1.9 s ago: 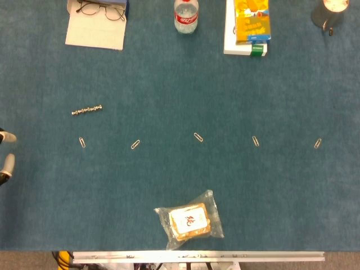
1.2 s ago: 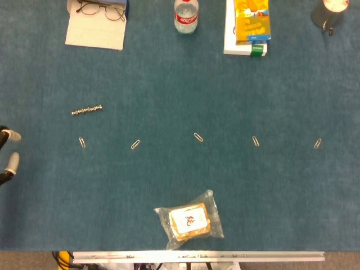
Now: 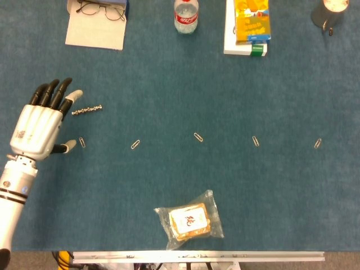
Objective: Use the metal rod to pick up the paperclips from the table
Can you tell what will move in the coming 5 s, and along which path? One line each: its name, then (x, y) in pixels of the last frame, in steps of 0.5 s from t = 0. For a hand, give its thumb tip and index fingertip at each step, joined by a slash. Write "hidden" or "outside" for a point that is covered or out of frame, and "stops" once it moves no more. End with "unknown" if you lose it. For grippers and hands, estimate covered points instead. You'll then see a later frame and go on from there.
left robot hand: (75, 142)/(81, 92) (83, 128)/(91, 78) (86, 121)/(91, 72) (86, 115)/(90, 67) (83, 113)/(86, 65) (81, 113)/(84, 66) (81, 111)/(82, 66) (80, 112)/(81, 74) (82, 116)/(84, 94) (81, 111)/(82, 98) (80, 112)/(80, 102)

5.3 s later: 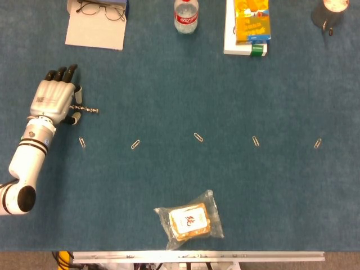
beaded metal rod: (84, 109) (84, 109) (83, 110) (85, 112) (88, 119) (80, 130) (76, 138) (78, 140) (87, 137) (111, 127) (144, 119)
metal paperclip: (82, 142) (82, 142) (82, 142) (82, 142) (82, 142) (82, 142) (82, 142) (83, 142) (89, 138) (113, 128) (145, 121)
left robot hand: (79, 113)/(79, 103) (78, 111)/(79, 105) (76, 111)/(76, 107) (79, 113)/(78, 109) (80, 120)/(79, 116) (71, 131)/(71, 127) (67, 138)/(66, 134) (69, 141)/(68, 137) (77, 137)/(76, 133) (101, 126)/(101, 122) (134, 118)/(135, 113)

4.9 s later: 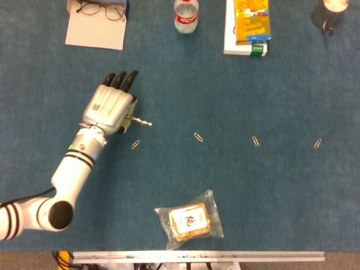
beaded metal rod: (139, 120) (163, 113) (177, 107) (190, 107) (194, 109) stops
metal paperclip: (141, 122) (164, 115) (178, 109) (190, 110) (194, 114) stops
left robot hand: (129, 119)/(130, 115) (154, 112)/(155, 107) (167, 106)/(169, 101) (180, 104)/(186, 93) (183, 103)/(199, 66) (148, 107)/(164, 67) (88, 119)/(100, 79) (37, 139)/(42, 101) (2, 154)/(3, 119) outside outside
right robot hand: outside outside outside outside outside outside outside outside (353, 98)/(346, 78) (315, 90)/(298, 73) (269, 97)/(249, 83)

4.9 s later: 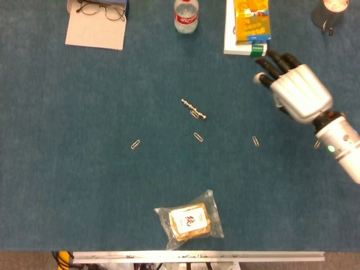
beaded metal rod: (194, 109) (194, 109) (194, 109) (194, 109) (194, 109) (194, 109) (195, 109) (194, 110) (195, 110) (201, 115) (201, 115)
metal paperclip: (194, 114) (194, 114) (194, 114) (194, 114) (194, 114) (194, 114) (198, 113) (197, 114) (200, 114) (205, 115) (205, 115)
right robot hand: (275, 94)/(255, 80) (244, 105)/(224, 95) (223, 112)/(204, 105) (210, 117)/(193, 115) (208, 119)/(192, 119) (208, 119)/(195, 118) (214, 113)/(201, 109) (213, 118)/(201, 114) (213, 115)/(202, 111) (212, 114)/(200, 109) (208, 115)/(192, 107)

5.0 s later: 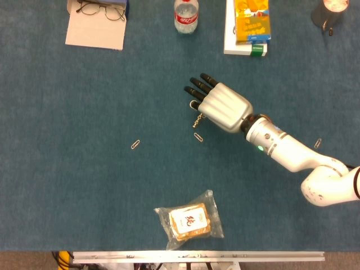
right robot hand: (208, 115)/(192, 107) (203, 119)/(188, 111) (200, 123)/(191, 118) (199, 124)/(185, 117) (198, 125)/(180, 116) (198, 125)/(182, 117) (198, 125)/(186, 119) (198, 125)/(189, 120) stops

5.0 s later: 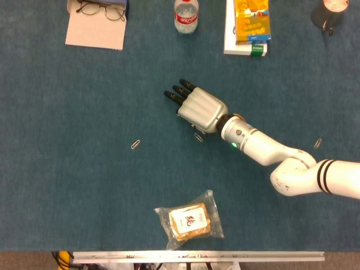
beaded metal rod: (200, 115) (201, 115) (204, 115) (214, 118) (217, 125) (215, 133) (215, 135) (216, 134) (220, 133) (235, 133) (254, 137)
right robot hand: (195, 125)/(190, 121) (196, 125)/(191, 122) (199, 126)/(194, 122) (207, 129)/(203, 125) (211, 136)/(206, 132) (210, 146)/(205, 142) (209, 148)/(205, 144) (210, 147)/(206, 143) (214, 146)/(210, 142) (229, 146)/(225, 141) (247, 150)/(244, 145)

